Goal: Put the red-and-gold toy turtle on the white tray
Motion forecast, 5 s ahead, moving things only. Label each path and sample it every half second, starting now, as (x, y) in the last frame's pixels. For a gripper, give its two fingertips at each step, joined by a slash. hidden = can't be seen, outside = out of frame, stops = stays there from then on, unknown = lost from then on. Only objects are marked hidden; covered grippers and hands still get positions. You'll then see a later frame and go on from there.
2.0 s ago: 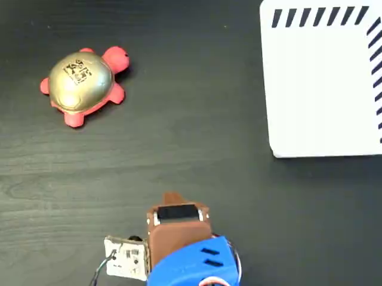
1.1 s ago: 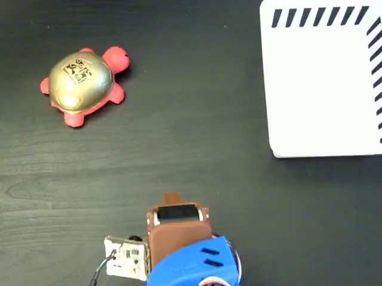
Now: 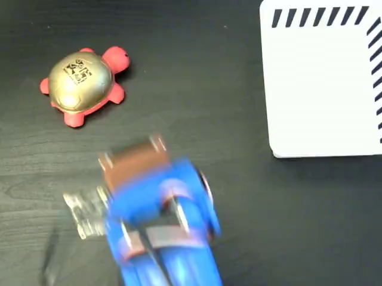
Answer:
red-and-gold toy turtle: (84, 85) (84, 85) (84, 85) (84, 85) (84, 85) (84, 85) (84, 85) (84, 85) (84, 84) (88, 81) (93, 77)
robot gripper: (135, 164)/(133, 157) (101, 113)/(98, 106) (76, 89)/(72, 80) (82, 97)/(70, 60) (88, 103)/(70, 49) (92, 106)/(74, 48) (94, 108)/(76, 48) (94, 108)/(77, 50) (95, 108)/(79, 54) (94, 107)/(81, 58) (98, 105)/(86, 56)

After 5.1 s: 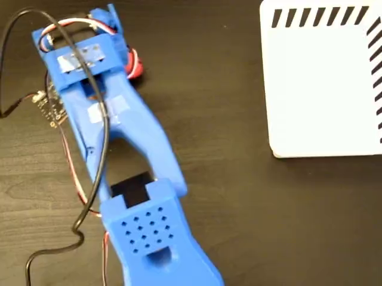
red-and-gold toy turtle: (95, 76) (105, 52) (188, 16) (244, 19) (284, 39) (324, 59) (323, 68) (325, 70) stops
robot gripper: (100, 104)/(87, 55) (110, 79)/(98, 30) (190, 43)/(187, 6) (244, 46)/(248, 9) (281, 65)/(291, 21) (317, 84)/(335, 33) (317, 91)/(339, 26) (315, 86)/(336, 19) (312, 74)/(329, 12) outside (122, 62)/(117, 50)

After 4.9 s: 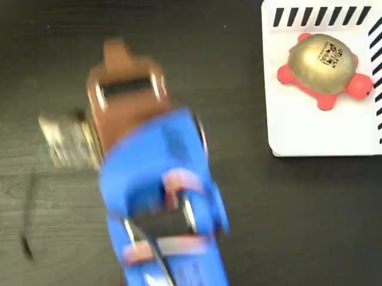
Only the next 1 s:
robot gripper: (118, 54)/(113, 41) (144, 119)/(141, 110) (171, 184)/(169, 179)

